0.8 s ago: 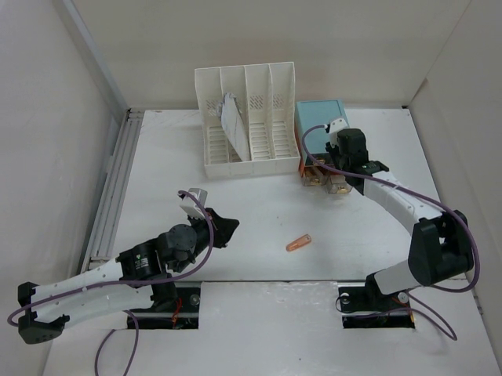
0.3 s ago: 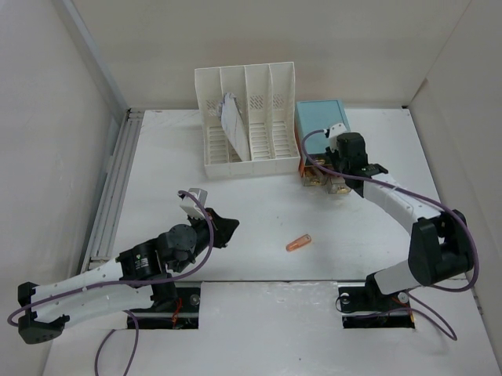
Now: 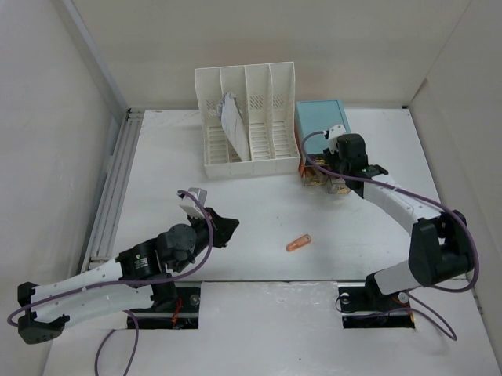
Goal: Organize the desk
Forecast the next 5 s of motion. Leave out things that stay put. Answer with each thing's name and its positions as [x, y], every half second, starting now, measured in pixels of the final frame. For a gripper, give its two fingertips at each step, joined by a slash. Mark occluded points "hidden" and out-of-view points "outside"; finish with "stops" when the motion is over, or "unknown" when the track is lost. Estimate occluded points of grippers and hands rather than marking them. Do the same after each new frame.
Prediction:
orange highlighter: [299, 243] [299, 243] [299, 243] [299, 243] hidden hidden hidden hidden hidden hidden [333, 177]
robot's left gripper: [236, 220]/[238, 220] [237, 220]/[239, 220] [235, 219]/[236, 220] [229, 219]/[231, 220] stops
robot's right gripper: [338, 165]/[348, 161] [329, 178]/[335, 169] [309, 237]/[301, 222] [297, 252]/[289, 240] [292, 249]/[290, 241] [290, 235]/[289, 229] [323, 172]/[327, 167] [333, 172]/[338, 167] [332, 165]/[336, 161] [329, 169]/[335, 162] [336, 161]/[336, 161]

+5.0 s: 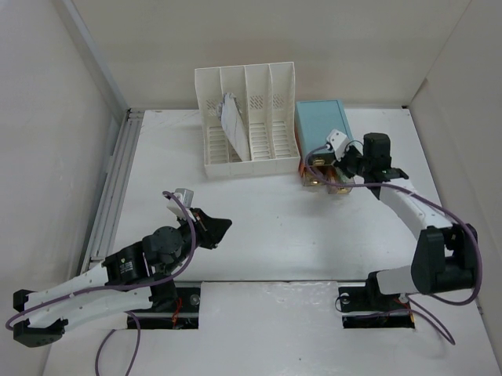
clear drawer with gold knob: [340, 182] [340, 182] hidden hidden [337, 170] stops
robot's left gripper: [229, 220]/[231, 220] [235, 220]/[236, 220] [250, 223]/[265, 226] [282, 216]/[290, 216] [322, 204]/[323, 204] [332, 188]/[334, 187] [314, 190]/[316, 190] [309, 175]/[312, 175] [304, 197]/[323, 196] [308, 197]/[335, 210] [222, 178]/[256, 188]
robot's right gripper: [336, 161]/[336, 161] [343, 195]/[343, 195] [343, 180]/[343, 180] [342, 175]/[342, 175] [348, 161]/[355, 153] [350, 161]/[358, 153] [352, 162]/[360, 154] [352, 165]/[360, 157] [354, 167]/[365, 156] [355, 169]/[383, 155] [370, 159]/[402, 157]

